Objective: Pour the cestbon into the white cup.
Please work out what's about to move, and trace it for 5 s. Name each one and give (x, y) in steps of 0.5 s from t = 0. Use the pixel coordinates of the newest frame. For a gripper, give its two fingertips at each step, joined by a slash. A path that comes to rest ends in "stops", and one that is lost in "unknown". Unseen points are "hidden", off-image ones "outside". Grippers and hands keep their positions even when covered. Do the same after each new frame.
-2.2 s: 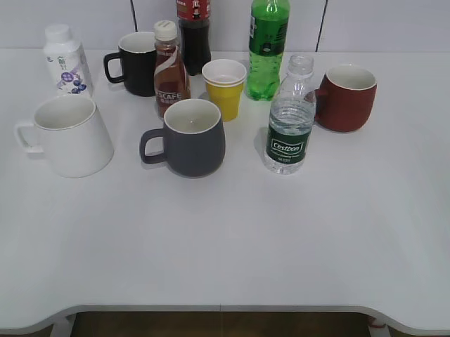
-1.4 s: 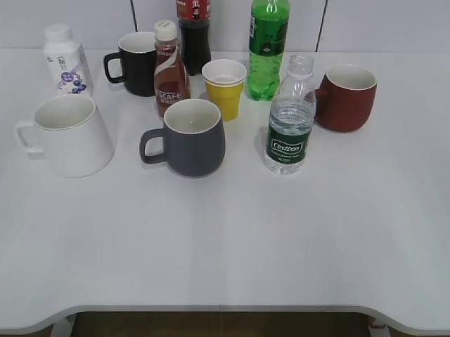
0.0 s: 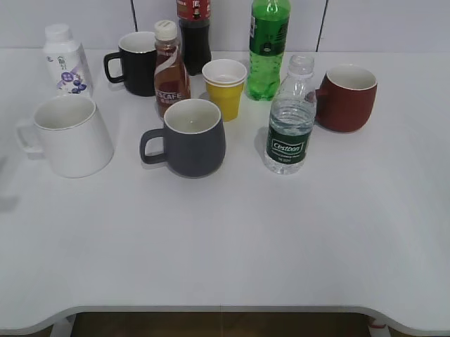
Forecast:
white mug: (69, 136) (69, 136) (69, 136) (63, 123) (56, 106) (54, 100) (86, 117) (125, 140) (169, 171) (176, 177) (178, 181)
clear Cestbon water bottle: (290, 118) (290, 118) (290, 118) (290, 118) (290, 118) (291, 117) (282, 107) (271, 92) (271, 35) (250, 69) (244, 83)
robot's left gripper: outside outside/(19, 138) (15, 133)/(34, 133) (31, 121)/(33, 121) (17, 86)/(19, 86) (13, 75)/(16, 75) (34, 82)/(36, 83) (100, 98)/(102, 99) (143, 120)/(145, 121) (153, 126)/(155, 127) (153, 127)/(155, 129)
robot's right gripper: outside outside outside outside outside (320, 133)/(361, 124) (270, 124)/(304, 118) (256, 115)/(282, 96) (265, 73)/(285, 35) (243, 86)/(248, 41) (245, 98)/(238, 55)

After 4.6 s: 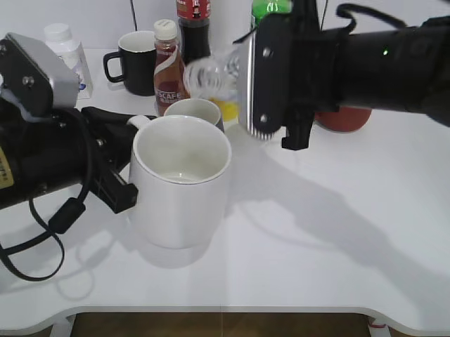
white mug: (179, 180) (178, 181) (177, 183) (176, 184) (176, 181) (175, 177) (140, 126) (81, 92) (69, 117) (79, 136) (80, 138)
clear Cestbon water bottle: (246, 75) (244, 85) (239, 75) (233, 63) (231, 54) (230, 45) (255, 34) (299, 50) (307, 86) (298, 102) (299, 103)
robot's left gripper: (154, 127)/(156, 128) (153, 128)/(154, 130) (150, 132)/(152, 133) (150, 134)/(151, 135) (149, 135)/(151, 136) (149, 135)/(151, 136) (124, 92)/(126, 93) (14, 47)/(16, 47) (44, 120)/(46, 120) (43, 123)/(50, 124) (30, 133)/(46, 135)
robot's right gripper: (241, 92)/(243, 47) (245, 97)/(237, 55) (240, 84)/(231, 41) (236, 64)/(227, 19) (232, 52)/(223, 6) (231, 50)/(226, 2) (211, 54)/(236, 19) (303, 48)/(333, 39) (281, 101)/(307, 91) (277, 117)/(302, 105) (278, 115)/(302, 104)

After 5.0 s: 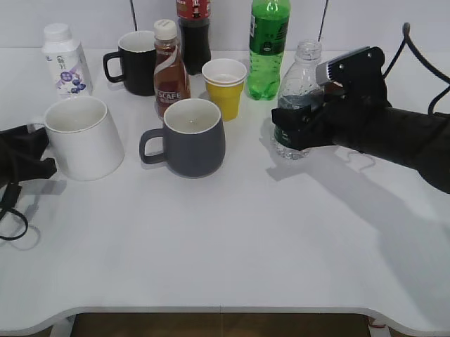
robot's left gripper: (30, 133)/(46, 135) (18, 131)/(39, 133) (4, 114)/(27, 117) outside outside outside stops
robot's right gripper: (278, 115)/(302, 104) (276, 121)/(300, 111) (273, 118)/(302, 104) (316, 35)/(356, 18) outside outside outside/(290, 37) outside outside outside outside

